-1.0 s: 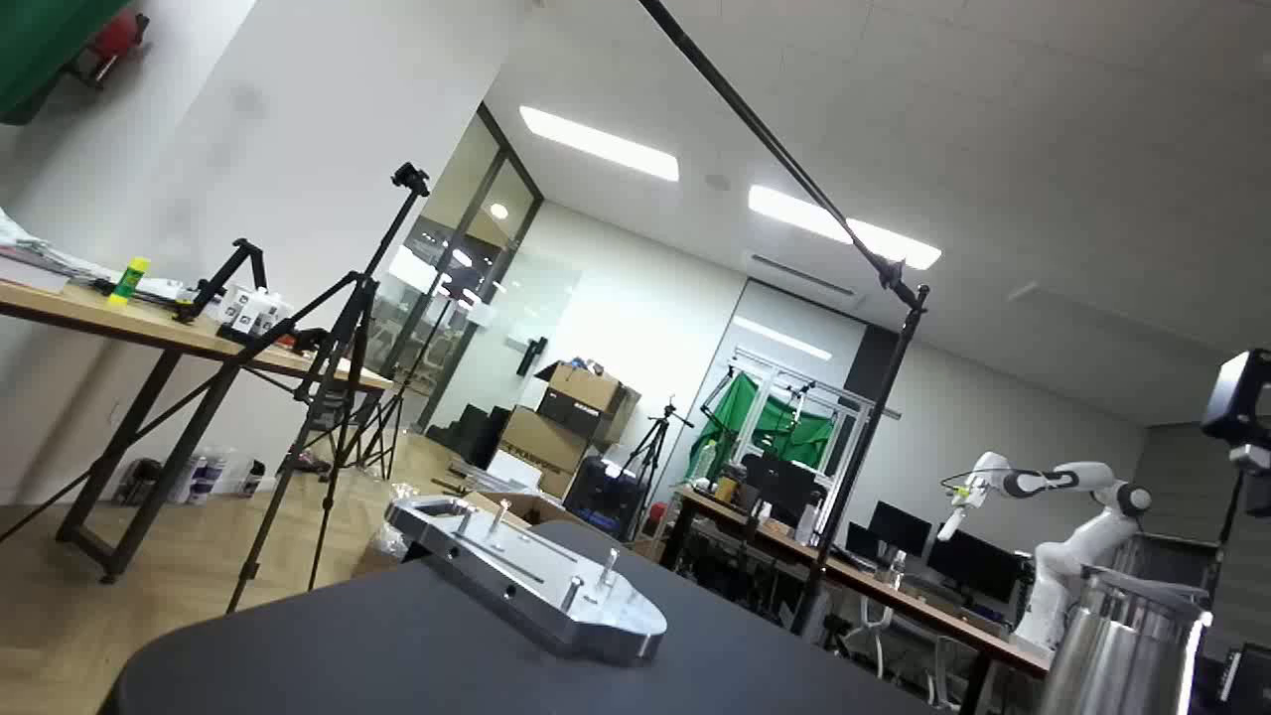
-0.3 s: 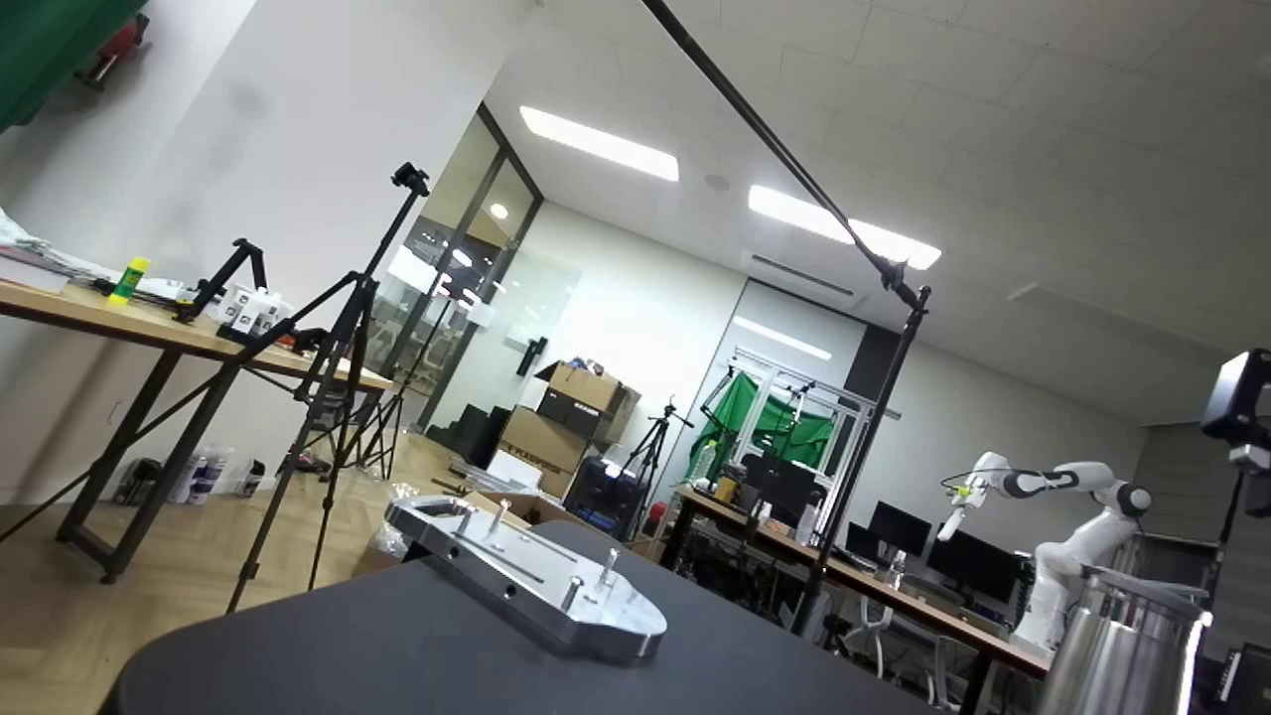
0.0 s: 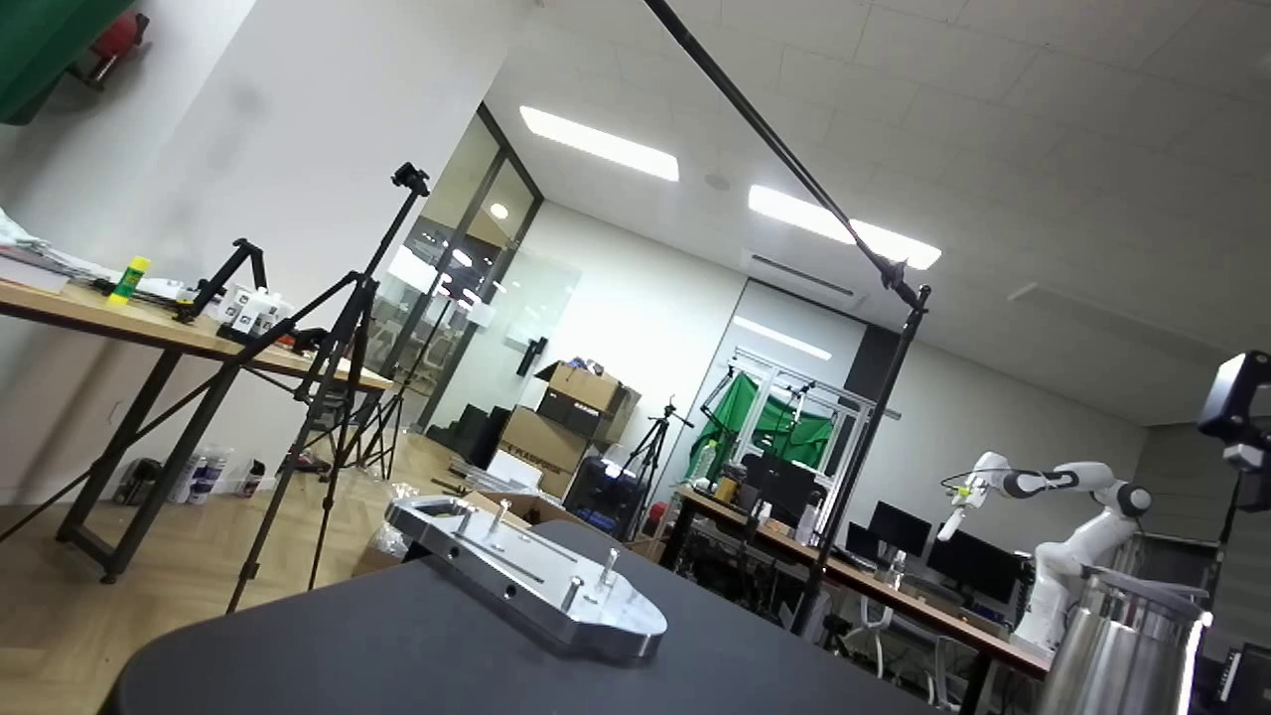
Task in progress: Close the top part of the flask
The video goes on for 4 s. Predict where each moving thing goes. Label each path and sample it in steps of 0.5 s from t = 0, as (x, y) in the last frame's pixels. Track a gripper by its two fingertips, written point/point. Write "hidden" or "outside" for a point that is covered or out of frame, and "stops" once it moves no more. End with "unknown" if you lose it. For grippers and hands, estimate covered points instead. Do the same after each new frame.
black robot gripper: outside outside (1217, 530)/(1245, 538) (1195, 556)/(1209, 561) (1196, 582)/(1206, 585) (1205, 606)/(1215, 608) (1184, 556)/(1207, 562) (1178, 503)/(1241, 520) (1176, 493)/(1269, 516)

